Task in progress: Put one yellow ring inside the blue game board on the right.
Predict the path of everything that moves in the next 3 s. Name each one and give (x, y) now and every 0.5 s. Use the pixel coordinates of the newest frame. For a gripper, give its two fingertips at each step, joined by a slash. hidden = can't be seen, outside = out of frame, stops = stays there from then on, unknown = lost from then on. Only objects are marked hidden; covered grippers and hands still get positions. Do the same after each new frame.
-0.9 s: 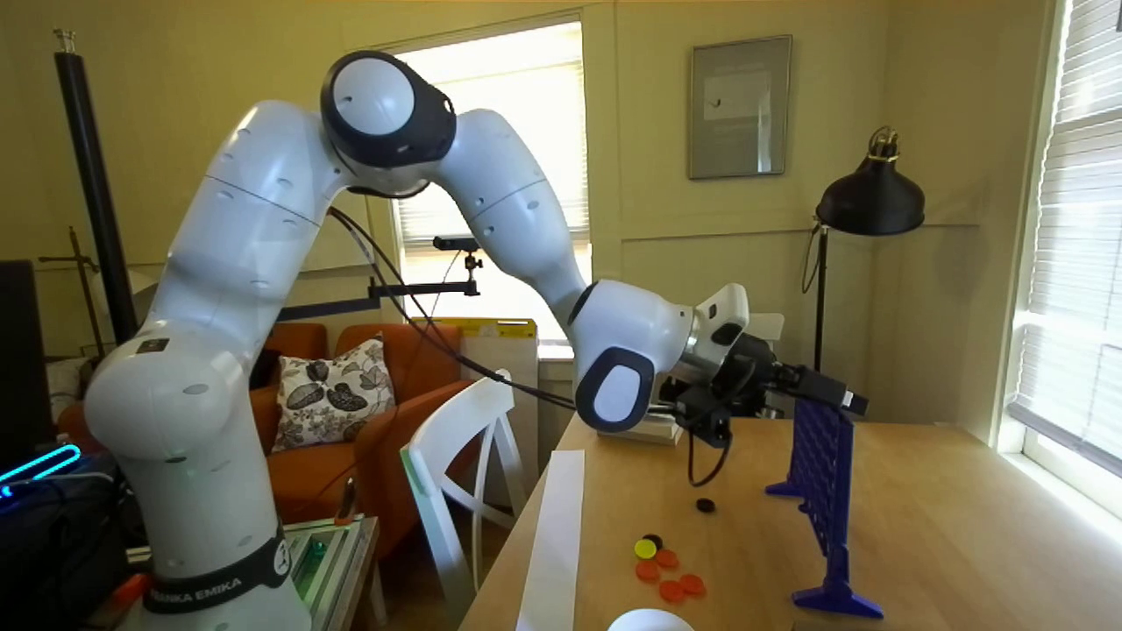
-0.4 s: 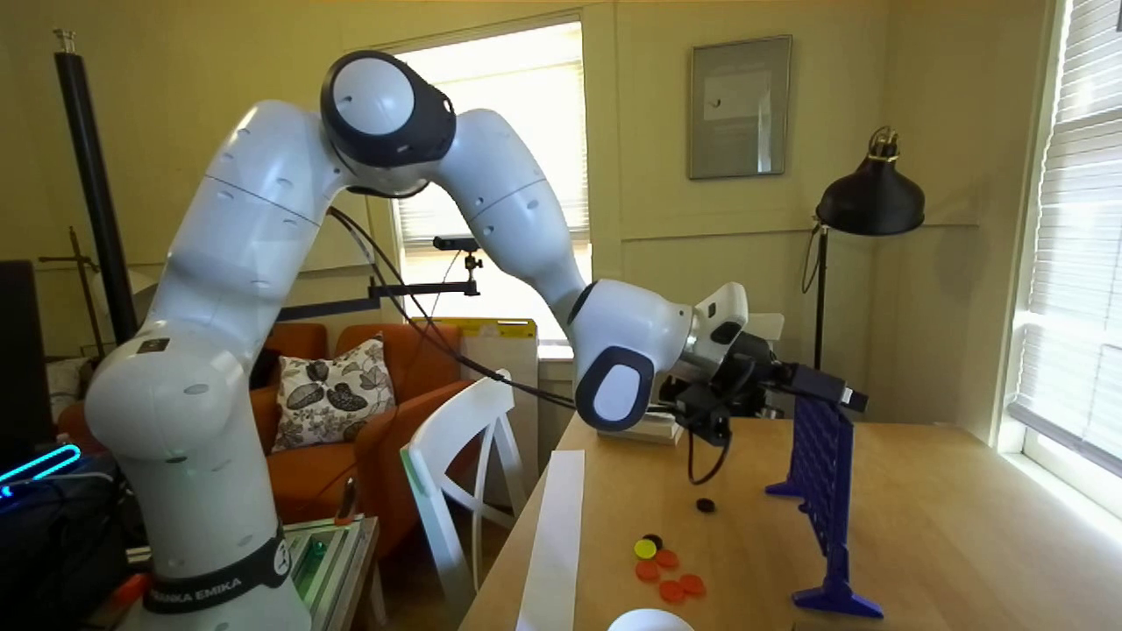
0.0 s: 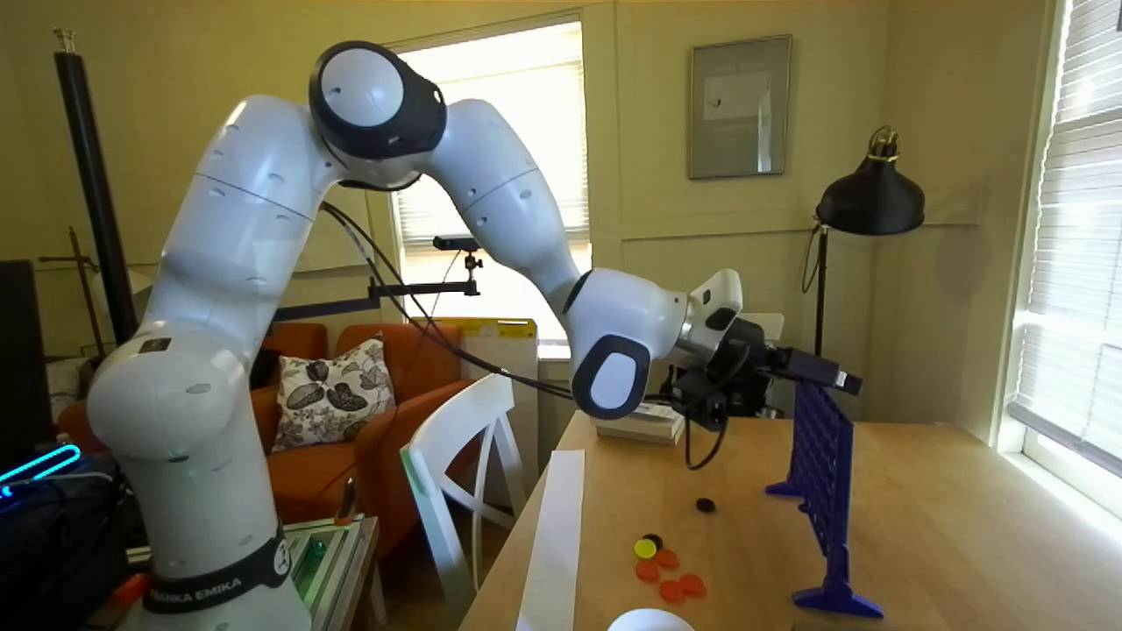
gripper: (856, 384)/(812, 378) (849, 378)/(806, 370) (831, 405)/(791, 393) (805, 436)/(764, 418) (781, 447)/(741, 426) (747, 434)/(712, 412) (730, 419)/(698, 402)

